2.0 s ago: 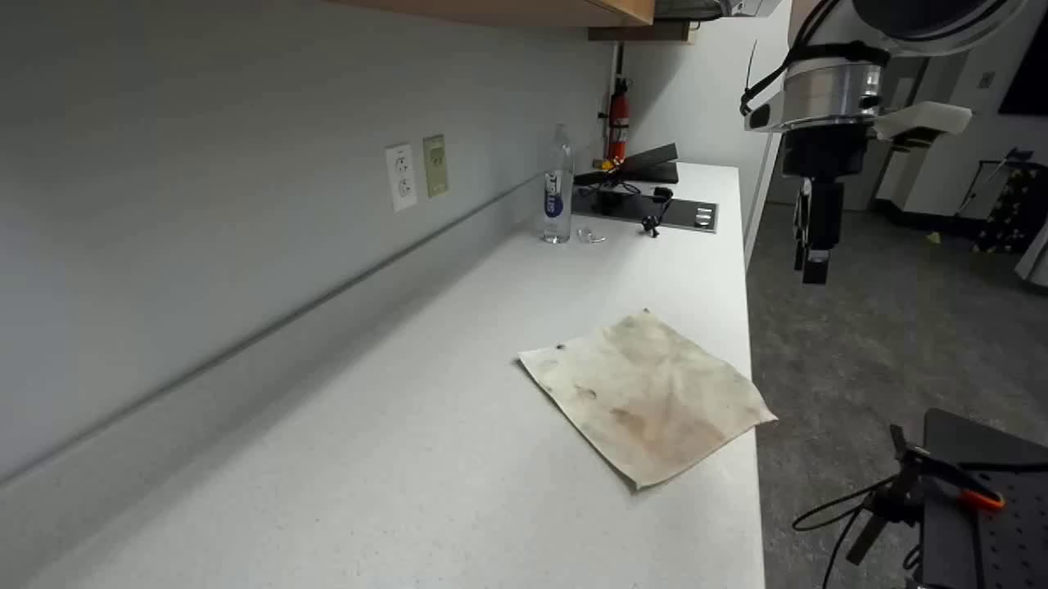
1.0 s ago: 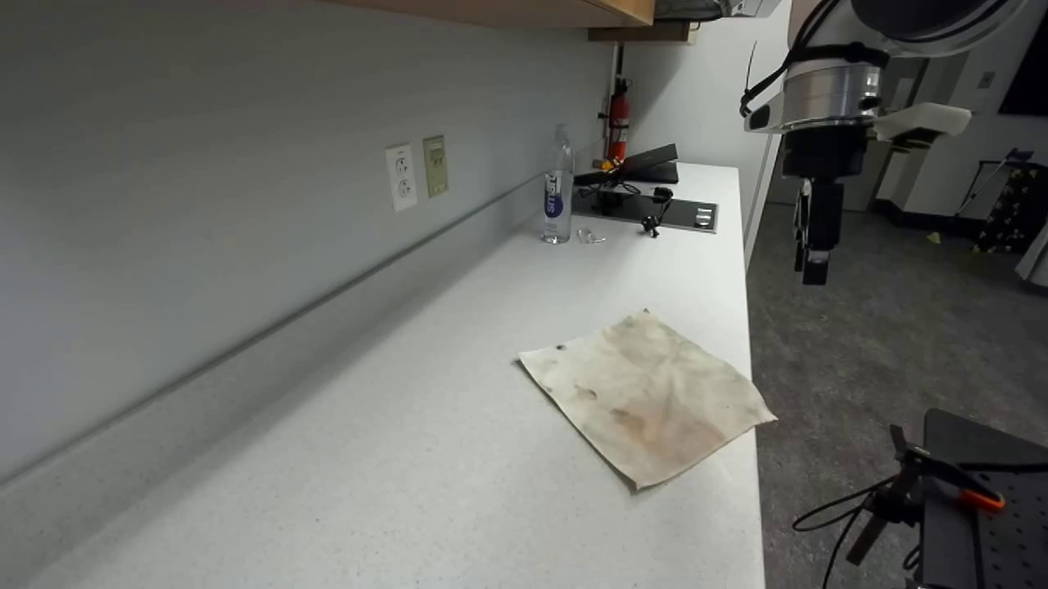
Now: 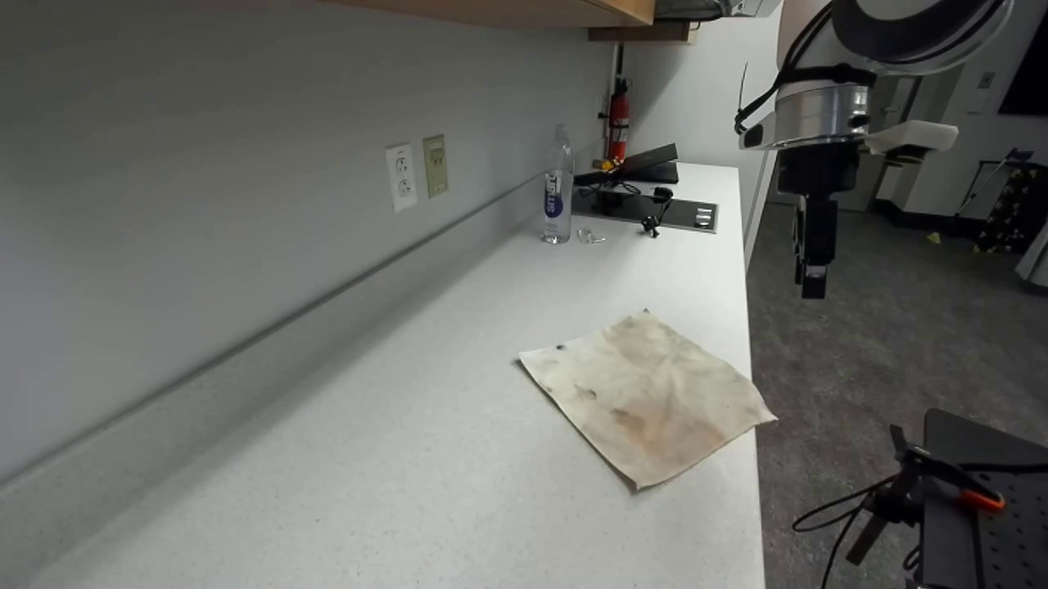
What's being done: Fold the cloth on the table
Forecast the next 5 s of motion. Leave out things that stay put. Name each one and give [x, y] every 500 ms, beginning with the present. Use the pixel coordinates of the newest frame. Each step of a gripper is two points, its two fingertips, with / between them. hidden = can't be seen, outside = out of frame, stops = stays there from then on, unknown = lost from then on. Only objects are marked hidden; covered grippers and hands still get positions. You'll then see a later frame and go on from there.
gripper: [806, 282]/[813, 296] [798, 298]/[796, 315] [809, 335]/[804, 355] [822, 354]/[831, 374] [824, 356]/[833, 376] [815, 352]/[824, 373] [774, 333]/[785, 359] [745, 317]/[755, 347] [745, 317]/[754, 348] [710, 282]/[715, 312] [682, 281]/[681, 309]

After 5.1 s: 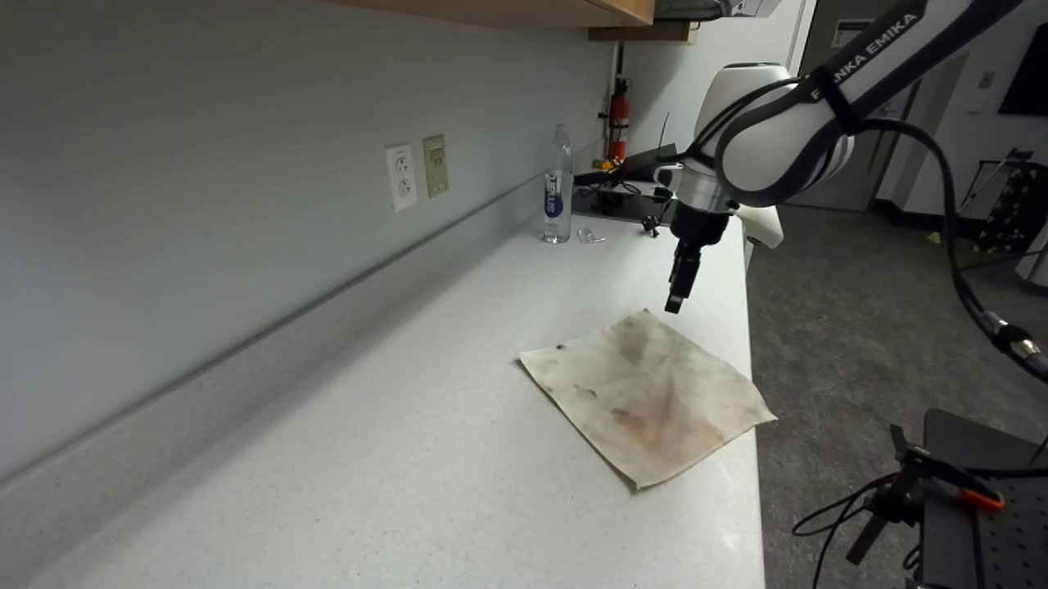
gripper: [676, 283]/[673, 310] [661, 293]/[656, 317] [654, 296]/[648, 318] [652, 307]/[646, 328] [653, 310]/[646, 332] [644, 314]/[638, 336] [641, 314]/[635, 336] [643, 313]/[638, 329] [639, 318]/[638, 322] [632, 306]/[632, 306] [628, 291]/[628, 292]

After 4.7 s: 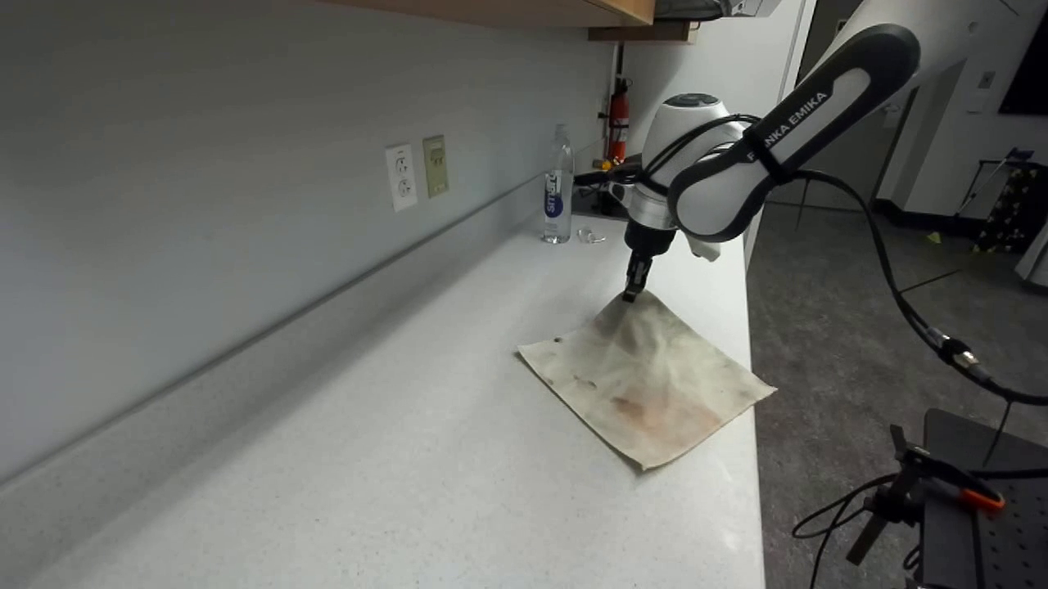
stained beige cloth: [645, 380] [645, 380] [644, 387] [645, 395] [645, 399] stops
gripper: [629, 298]/[629, 299] [629, 295]/[629, 296] [627, 327]/[627, 328] [619, 359]/[620, 360] [634, 386]/[635, 388] [642, 413]/[643, 414] [641, 422]/[642, 424] [641, 428]/[642, 430] [641, 433]/[642, 434] [634, 420]/[647, 444] [633, 387]/[659, 435]

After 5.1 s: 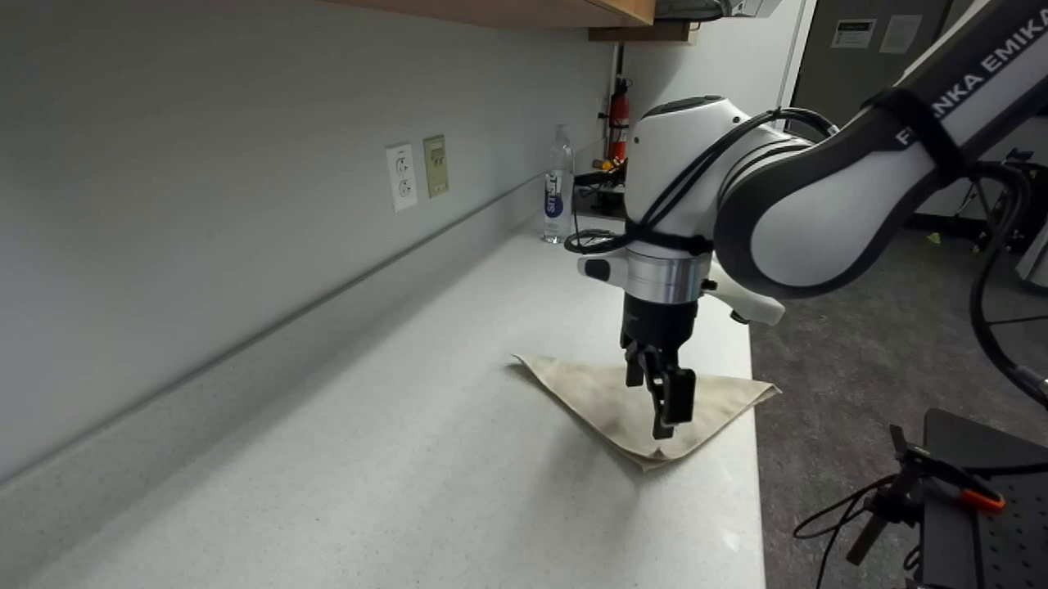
gripper: [635, 384]/[662, 432] [642, 356]/[667, 401] [693, 339]/[717, 382] [740, 342]/[761, 384] [770, 353]/[789, 396] [785, 337]/[800, 371] [778, 343]/[795, 375] [776, 345]/[792, 378] [764, 348]/[782, 382] [767, 369]/[785, 402] [761, 386]/[768, 402]

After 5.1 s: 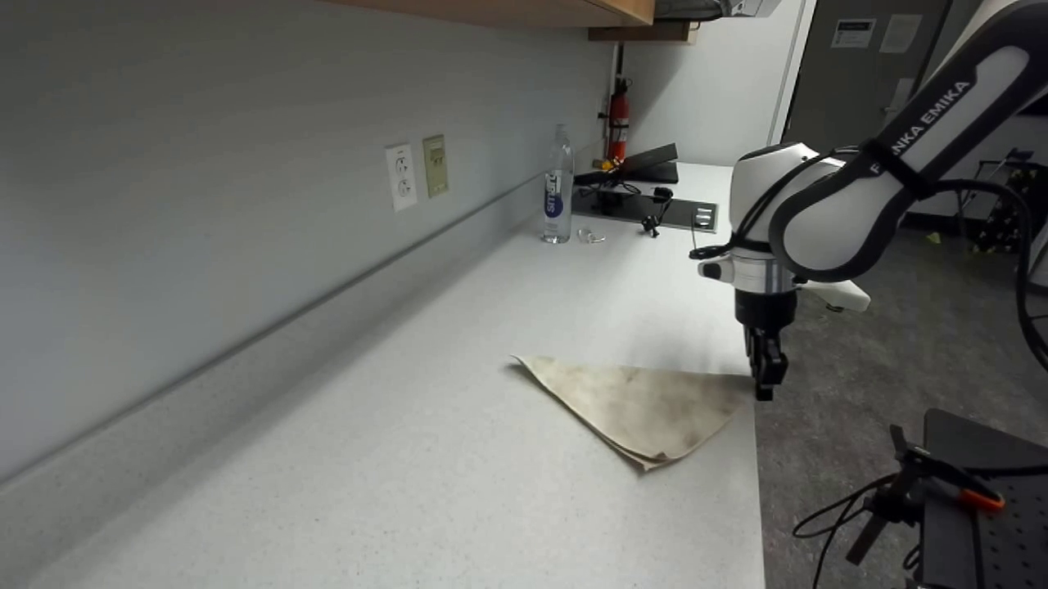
stained beige cloth: [647, 402] [658, 400] [668, 398] [664, 397] [658, 395] [652, 395] [646, 397] [641, 403] stops
gripper: [761, 388]/[766, 399] [774, 394]/[774, 395] [784, 372]/[785, 373] [761, 321]/[761, 323] [694, 291]/[695, 292] [653, 307]/[654, 308] [623, 314]/[623, 316] [604, 320]/[609, 329] [594, 305]/[608, 339] [608, 305]/[627, 347] [655, 326]/[678, 370]

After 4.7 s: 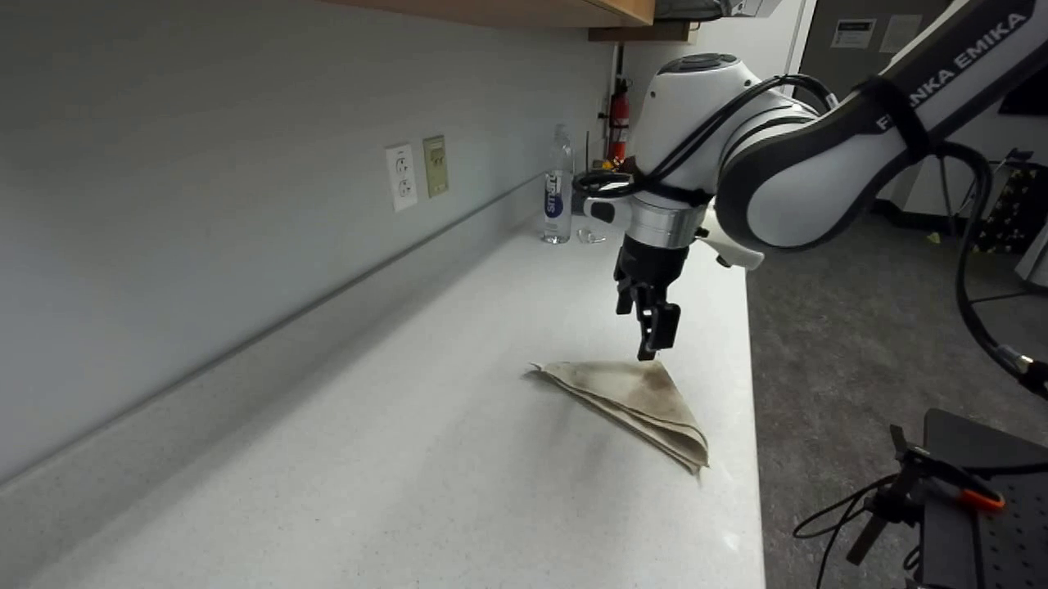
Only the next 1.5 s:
gripper: [623, 313]/[644, 355] [665, 327]/[689, 374] [682, 312]/[708, 369] [681, 313]/[707, 369]

